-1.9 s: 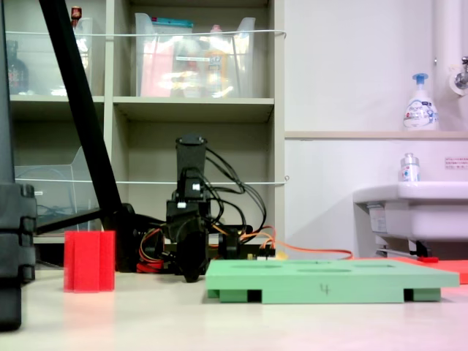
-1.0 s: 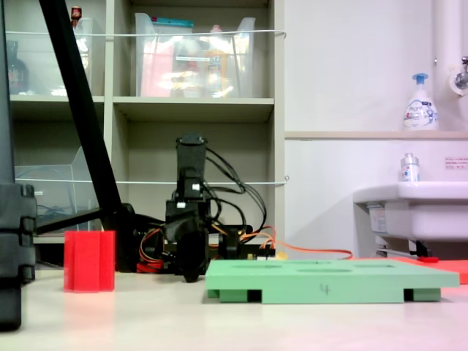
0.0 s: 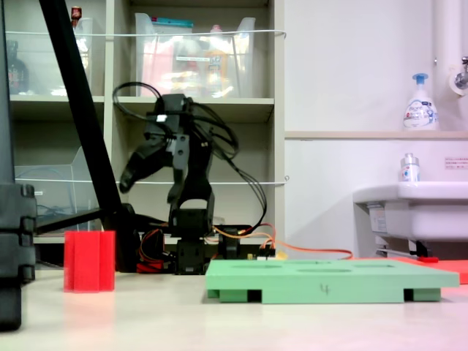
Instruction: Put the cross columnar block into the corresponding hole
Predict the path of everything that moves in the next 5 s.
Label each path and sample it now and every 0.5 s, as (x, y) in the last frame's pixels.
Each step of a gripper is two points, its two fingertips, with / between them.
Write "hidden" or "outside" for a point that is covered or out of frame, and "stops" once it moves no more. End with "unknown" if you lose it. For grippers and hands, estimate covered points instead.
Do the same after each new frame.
red cross-shaped block: (89, 261) (89, 261) (89, 261) (89, 261) (89, 261) (89, 261) (91, 259) (95, 257) (93, 256) (92, 255) (95, 249)
black robot gripper: (123, 192)/(170, 203) (92, 192)/(151, 220) (61, 193)/(132, 237) (47, 201)/(124, 252) (40, 219)/(127, 267) (36, 234)/(128, 277) (52, 237)/(123, 268) (65, 236)/(125, 259) (65, 236)/(124, 257) (64, 236)/(123, 257) (72, 231)/(126, 250)

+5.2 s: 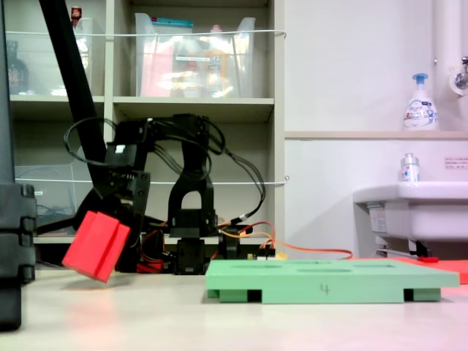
red cross-shaped block: (96, 246) (137, 218) (215, 203) (261, 199) (289, 205) (300, 216) (307, 225) (311, 229) stops
black robot gripper: (75, 229)/(127, 247) (116, 196)/(167, 217) (189, 195)/(242, 200) (232, 194)/(285, 192) (259, 201)/(312, 196) (271, 211)/(323, 206) (277, 219)/(331, 214) (282, 224)/(335, 219) stops

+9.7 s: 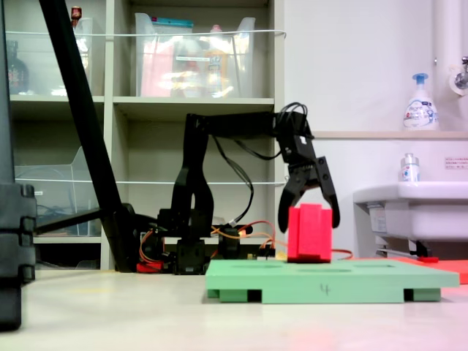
red cross-shaped block: (309, 234) (305, 230) (306, 232) (307, 234) (309, 236) (310, 237) (306, 230) (298, 226) (289, 228) (285, 229) (296, 225)
black robot gripper: (283, 233)/(335, 227) (279, 227)/(331, 222) (280, 229)/(332, 226) (281, 232)/(333, 229) (282, 235)/(333, 233) (282, 238)/(334, 237) (280, 224)/(331, 218) (272, 216)/(321, 208) (264, 216)/(314, 210) (259, 216)/(311, 210) (269, 211)/(321, 205)

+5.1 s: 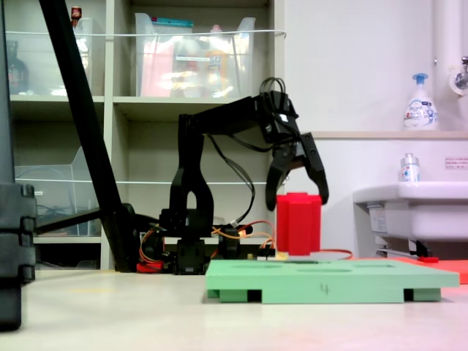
red cross-shaped block: (298, 224) (302, 224) (301, 229) (306, 231) (309, 237) (310, 243) (309, 250) (308, 256) stops
black robot gripper: (271, 211)/(323, 204) (274, 211)/(328, 205) (273, 214)/(326, 210) (279, 217)/(333, 214) (283, 224)/(337, 222) (283, 232)/(338, 232) (273, 234)/(337, 244) (263, 236)/(335, 256) (253, 206)/(328, 225) (256, 150)/(290, 156) (216, 144)/(221, 147)

